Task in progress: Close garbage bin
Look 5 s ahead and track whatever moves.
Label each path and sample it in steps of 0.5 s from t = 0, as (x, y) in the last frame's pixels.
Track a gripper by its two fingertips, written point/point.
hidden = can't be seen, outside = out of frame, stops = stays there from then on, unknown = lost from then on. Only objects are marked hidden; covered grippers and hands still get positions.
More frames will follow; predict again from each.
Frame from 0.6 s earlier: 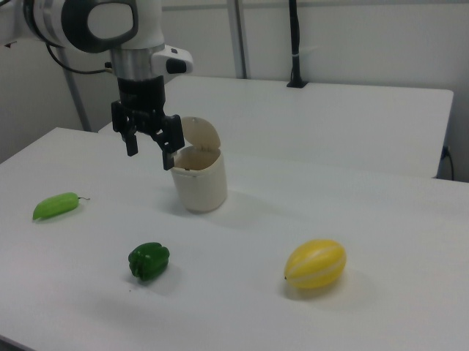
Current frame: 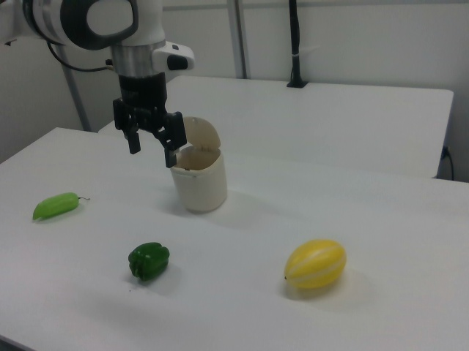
beige garbage bin lid: (200, 134) (200, 134) (200, 134) (200, 134) (200, 134) (200, 134) (200, 134) (200, 134) (200, 135) (196, 143) (196, 153)
gripper: (172, 165)/(139, 153) (170, 168)/(137, 156) (167, 172)/(139, 160) (158, 156)/(156, 155) (181, 124)/(180, 124) (196, 95)/(196, 95) (200, 89)/(199, 89) (193, 95)/(193, 95) (198, 106)/(197, 106) (194, 133)/(194, 133) (195, 154)/(194, 154)

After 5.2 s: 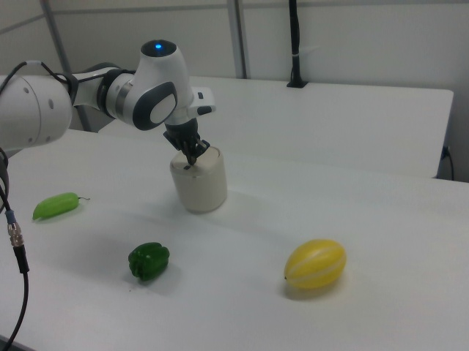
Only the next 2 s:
gripper: (194, 162)/(194, 162) (195, 162)/(194, 162) (193, 160)/(193, 160) (178, 163)/(168, 160) (171, 168)/(143, 160)

